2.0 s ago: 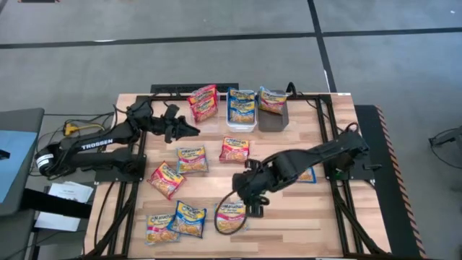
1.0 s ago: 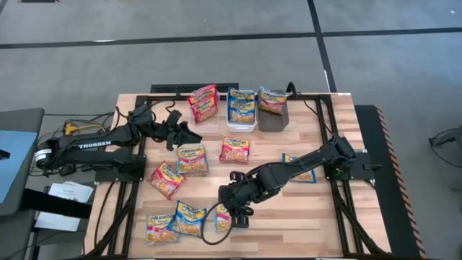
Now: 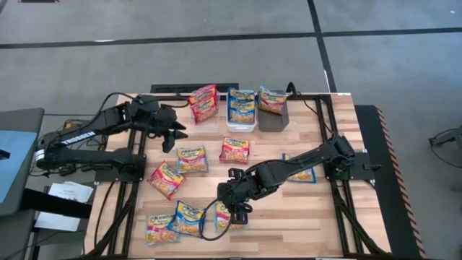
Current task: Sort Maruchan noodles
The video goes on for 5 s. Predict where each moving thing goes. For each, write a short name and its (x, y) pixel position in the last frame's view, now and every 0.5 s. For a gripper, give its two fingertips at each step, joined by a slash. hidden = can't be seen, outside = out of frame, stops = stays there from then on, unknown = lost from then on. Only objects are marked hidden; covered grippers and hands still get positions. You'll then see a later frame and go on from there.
light blue and pink noodle packet: (192, 160) (192, 160) (192, 160) (192, 160) (192, 160) (192, 160) (193, 160) (195, 160) (198, 164) (202, 167) (205, 168)
robot's left gripper: (186, 129)/(188, 135) (180, 127)/(182, 133) (176, 137)/(178, 144) (179, 149)/(180, 156) (186, 147)/(187, 154) (190, 150)/(191, 157) (189, 154)/(190, 159) (191, 159)/(191, 159) (198, 162)/(198, 162) (201, 165)/(201, 165) (204, 166)/(204, 166)
robot's right gripper: (226, 208)/(226, 196) (226, 207)/(226, 194) (226, 206)/(226, 194) (226, 207)/(226, 195) (226, 208)/(226, 195) (226, 208)/(226, 195) (226, 208)/(226, 195) (225, 200)/(226, 189) (235, 170)/(236, 162) (257, 152)/(258, 145) (263, 148)/(266, 142)

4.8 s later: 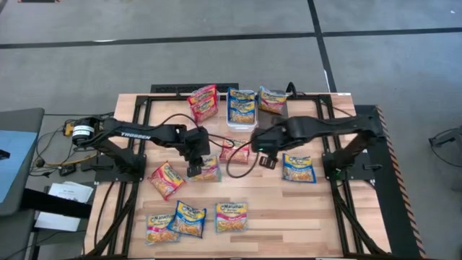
light blue and pink noodle packet: (204, 168) (207, 168) (210, 168) (212, 169) (214, 171) (215, 173) (218, 170) (221, 166) (223, 164) stops
robot's left gripper: (204, 166)/(204, 166) (207, 167)/(207, 167) (210, 167)/(210, 167) (211, 168)/(211, 168) (212, 169)/(212, 169) (213, 172)/(213, 172) (219, 169)/(219, 169) (223, 165)/(223, 165) (223, 163)/(223, 163) (223, 160)/(223, 160) (224, 159)/(224, 164)
robot's right gripper: (264, 147)/(266, 141) (259, 156)/(261, 151) (245, 165)/(246, 159) (232, 164)/(233, 159) (226, 163)/(227, 157) (226, 165)/(226, 157) (224, 167)/(224, 158) (224, 166)/(224, 158) (225, 163)/(225, 157) stops

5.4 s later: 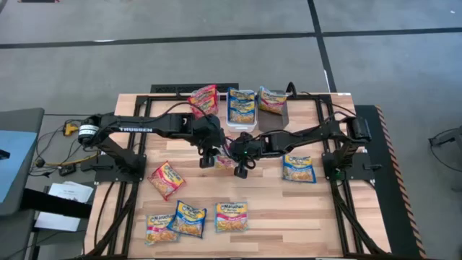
light blue and pink noodle packet: (227, 157) (239, 135) (251, 113) (269, 101) (270, 104) (271, 106) (272, 108) stops
robot's left gripper: (220, 147)/(220, 153) (211, 129)/(212, 134) (191, 118)/(192, 124) (174, 113)/(174, 119) (172, 114)/(173, 119) (172, 115)/(173, 121) (172, 115)/(173, 121) (173, 118)/(173, 123) (174, 120)/(174, 126) (172, 135)/(170, 140) (170, 140)/(168, 145)
robot's right gripper: (230, 158)/(230, 158) (239, 137)/(239, 137) (257, 116)/(257, 116) (273, 100)/(273, 100) (273, 100)/(273, 100) (272, 103)/(272, 102) (274, 107)/(274, 103) (272, 103)/(274, 97) (271, 112)/(273, 105) (277, 140)/(279, 134) (274, 166)/(277, 160)

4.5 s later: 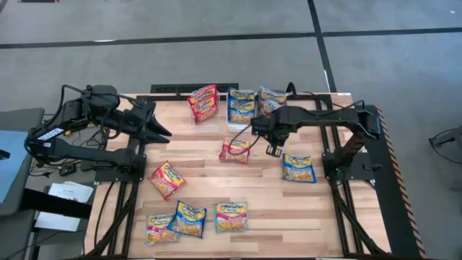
robot's left gripper: (172, 135)/(170, 140) (170, 140)/(168, 145) (173, 140)/(171, 145) (178, 152)/(175, 161) (175, 175)/(171, 185) (184, 183)/(181, 193) (188, 189)/(186, 199) (192, 199)/(190, 208) (190, 205)/(188, 214) (188, 209)/(187, 219) (188, 212)/(187, 218)
robot's right gripper: (277, 140)/(279, 134) (274, 166)/(277, 160) (276, 176)/(278, 169) (270, 174)/(273, 167) (271, 175)/(273, 168) (269, 175)/(271, 169) (268, 175)/(270, 169) stops

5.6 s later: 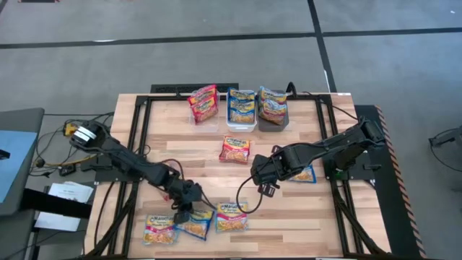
dark blue noodle packet: (193, 222) (198, 202) (203, 187) (208, 177) (209, 174) (213, 173) (217, 171) (220, 170) (221, 170) (223, 171) (226, 157)
robot's left gripper: (193, 212)/(193, 212) (195, 192)/(195, 192) (199, 180)/(199, 180) (204, 171)/(204, 171) (207, 170)/(207, 170) (211, 169)/(211, 169) (216, 168)/(216, 168) (220, 166)/(220, 166) (221, 164)/(221, 164) (222, 164)/(222, 167) (213, 149)/(213, 153)
robot's right gripper: (265, 176)/(267, 170) (263, 171)/(266, 165) (251, 177)/(252, 170) (242, 175)/(242, 165) (229, 173)/(229, 163) (220, 169)/(221, 160) (223, 170)/(222, 161) (224, 169)/(225, 164) (224, 166)/(225, 166) (225, 169)/(225, 169) (232, 164)/(232, 164)

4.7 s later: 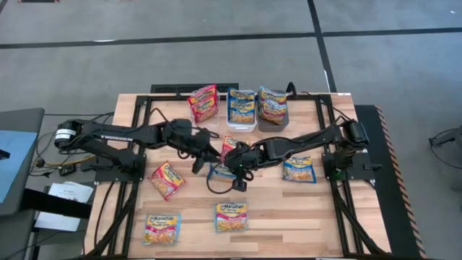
dark blue noodle packet: (224, 172) (228, 147) (236, 120) (241, 110) (240, 110) (241, 112) (241, 113) (239, 113) (240, 114) stops
robot's left gripper: (221, 156)/(221, 161) (206, 150)/(206, 154) (202, 152)/(202, 156) stops
robot's right gripper: (228, 171)/(228, 170) (233, 151)/(233, 151) (242, 112)/(242, 112) (245, 105)/(245, 105) (243, 109)/(243, 109) (245, 113)/(245, 113) (241, 113)/(241, 113) (241, 114)/(241, 114) (242, 118)/(242, 118) (243, 118)/(243, 116) (243, 113)/(245, 109)

